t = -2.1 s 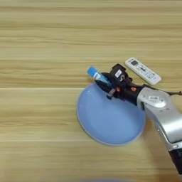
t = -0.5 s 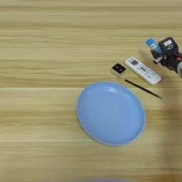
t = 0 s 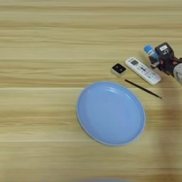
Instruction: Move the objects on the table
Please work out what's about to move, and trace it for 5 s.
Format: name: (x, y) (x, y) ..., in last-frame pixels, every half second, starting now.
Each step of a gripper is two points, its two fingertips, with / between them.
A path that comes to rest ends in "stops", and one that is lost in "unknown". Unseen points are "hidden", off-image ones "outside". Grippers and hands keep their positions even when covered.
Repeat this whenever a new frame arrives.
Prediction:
blue glue stick: (155, 57) (155, 63) (158, 68) (160, 71) (158, 72) (157, 73) stops
black robot gripper: (148, 57)/(156, 51) (148, 62)/(156, 57) (151, 68)/(159, 63) (150, 69)/(160, 61) (142, 50)/(159, 40) (135, 34)/(156, 24) (128, 21)/(152, 11) (129, 8)/(155, 2) (118, 35)/(138, 20) (109, 83)/(118, 59) (111, 117)/(111, 90)

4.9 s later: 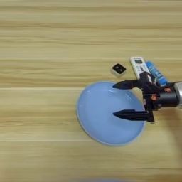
blue round plate: (111, 113) (111, 113) (111, 113) (107, 106) (105, 97) (106, 94) stops
black robot gripper: (113, 114)/(113, 87) (104, 127)/(106, 102) (98, 116)/(103, 92) (91, 105)/(98, 83) (84, 94)/(94, 74) (88, 90)/(99, 72) (102, 61)/(116, 47) (128, 57)/(144, 46) (144, 62)/(160, 49) (157, 81)/(171, 67) (158, 83)/(172, 71)

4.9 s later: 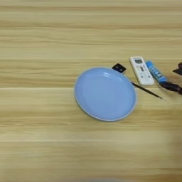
blue glue stick: (157, 73) (155, 72) (152, 71) (142, 63) (131, 56) (121, 64) (110, 75) (102, 86) (102, 94) (101, 97) (101, 98)
black robot gripper: (159, 83)/(173, 71) (158, 82)/(168, 73) (155, 80)/(161, 73) (144, 72)/(150, 66) (133, 65)/(139, 59) (124, 73)/(129, 65) (114, 84)/(118, 76) (107, 95)/(110, 86) (107, 103)/(110, 92) (107, 103)/(111, 87) (109, 89)/(119, 72)

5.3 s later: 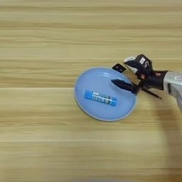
white remote control: (141, 71) (141, 71) (141, 71) (141, 71) (141, 71) (140, 69) (135, 61) (124, 62) (120, 73) (115, 79) (111, 84)
black robot gripper: (111, 80)/(124, 63) (123, 72)/(140, 57) (127, 74)/(142, 61) (131, 76)/(144, 64) (135, 77)/(146, 67) (135, 75)/(145, 66) (130, 68)/(141, 58) (119, 69)/(128, 57) (116, 81)/(125, 66) (115, 88)/(122, 73) (113, 96)/(120, 79)

